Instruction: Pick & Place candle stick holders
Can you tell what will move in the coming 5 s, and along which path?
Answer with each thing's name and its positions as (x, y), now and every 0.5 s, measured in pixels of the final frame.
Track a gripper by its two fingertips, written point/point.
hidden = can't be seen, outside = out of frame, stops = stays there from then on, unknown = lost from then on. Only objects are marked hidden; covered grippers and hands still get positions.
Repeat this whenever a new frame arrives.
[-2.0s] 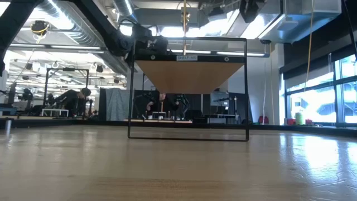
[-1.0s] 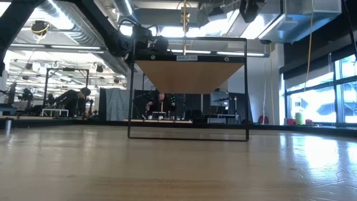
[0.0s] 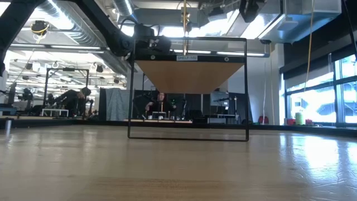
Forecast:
robot's left gripper: (190, 62)/(190, 62) (189, 64)/(189, 63) (189, 64)/(189, 64) (188, 66)/(189, 66) (188, 68)/(189, 67) (189, 68)/(190, 65) (187, 66)/(188, 62) (182, 71)/(183, 66) (175, 69)/(177, 65) (155, 59)/(157, 56) (143, 21)/(143, 21)

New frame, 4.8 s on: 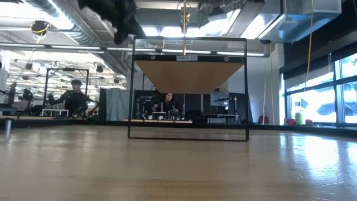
robot's left gripper: (145, 37)/(145, 37) outside (148, 16)/(148, 16) (160, 17)/(160, 17) (170, 35)/(170, 35) (171, 55)/(171, 55) (173, 62)/(173, 62) (175, 59)/(175, 59) (179, 62)/(179, 62) (180, 61)/(180, 61) (183, 62)/(183, 62)
robot's right gripper: outside outside outside outside outside (217, 23)/(217, 23) (212, 36)/(212, 36) (208, 37)/(208, 37) stops

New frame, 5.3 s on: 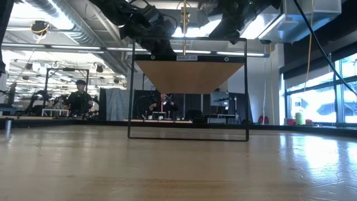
robot's left gripper: (182, 63)/(182, 63) (183, 65)/(183, 65) (183, 66)/(183, 66) (181, 69)/(181, 69) (182, 68)/(182, 68) (182, 67)/(182, 67) (181, 68)/(181, 68) (177, 67)/(177, 67) (179, 66)/(179, 66) (179, 66)/(179, 66) (168, 52)/(168, 52)
robot's right gripper: (210, 38)/(210, 38) (210, 38)/(210, 38) (210, 38)/(210, 38) (210, 38)/(210, 38) (210, 38)/(210, 38) (210, 38)/(210, 38) (210, 38)/(210, 38) (210, 29)/(210, 29) (212, 29)/(212, 29) (212, 32)/(212, 32) (217, 17)/(217, 17)

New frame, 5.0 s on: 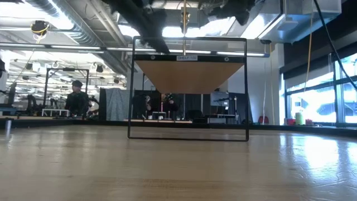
robot's left gripper: (169, 54)/(169, 54) (153, 37)/(153, 37) (151, 17)/(151, 17) outside outside outside (140, 8)/(140, 8) (133, 13)/(133, 13) stops
robot's right gripper: (216, 19)/(216, 19) outside outside outside (301, 14)/(301, 14) (304, 20)/(304, 20) (281, 4)/(281, 4) (271, 14)/(271, 14) (253, 17)/(253, 17) (247, 26)/(247, 26) (243, 37)/(243, 37)

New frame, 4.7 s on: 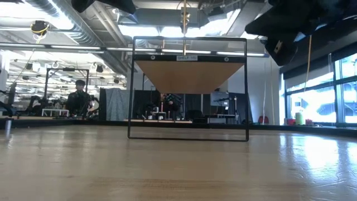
wooden shelf with black metal frame: (189, 85) (189, 85) (189, 85) (189, 85) (189, 85) (189, 85) (190, 85) (191, 85) (193, 85) (197, 85) (200, 85)
robot's left gripper: (134, 13)/(134, 13) (135, 14)/(135, 14) (135, 14)/(135, 14) (135, 14)/(135, 14) (135, 15)/(135, 15) (116, 50)/(116, 50) (117, 76)/(117, 76) (131, 70)/(132, 70) (135, 67)/(135, 67) (138, 64)/(138, 64) (145, 62)/(145, 62)
robot's right gripper: (245, 30)/(245, 30) (242, 39)/(242, 39) (241, 47)/(241, 47) (242, 50)/(242, 50) (243, 47)/(243, 47) (247, 45)/(247, 45) (254, 44)/(254, 44) stops

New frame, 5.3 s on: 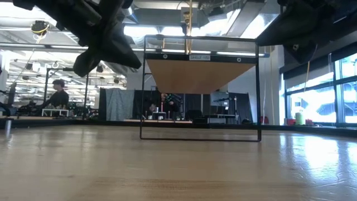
wooden shelf with black metal frame: (201, 85) (201, 85) (201, 85) (200, 85) (198, 85) (195, 85) (192, 84) stops
robot's left gripper: (140, 67)/(140, 67) (123, 43)/(123, 43) (104, 28)/(104, 27) (97, 23)/(97, 23) (87, 16)/(87, 16) (87, 16)/(87, 16) (87, 16)/(87, 16) (86, 5)/(86, 5) outside outside (161, 14)/(161, 14)
robot's right gripper: (257, 43)/(257, 43) (252, 29)/(252, 29) (294, 78)/(294, 78) (269, 86)/(269, 86) (258, 78)/(258, 78) (253, 74)/(253, 74) (250, 71)/(250, 71) (251, 47)/(251, 47) outside outside outside

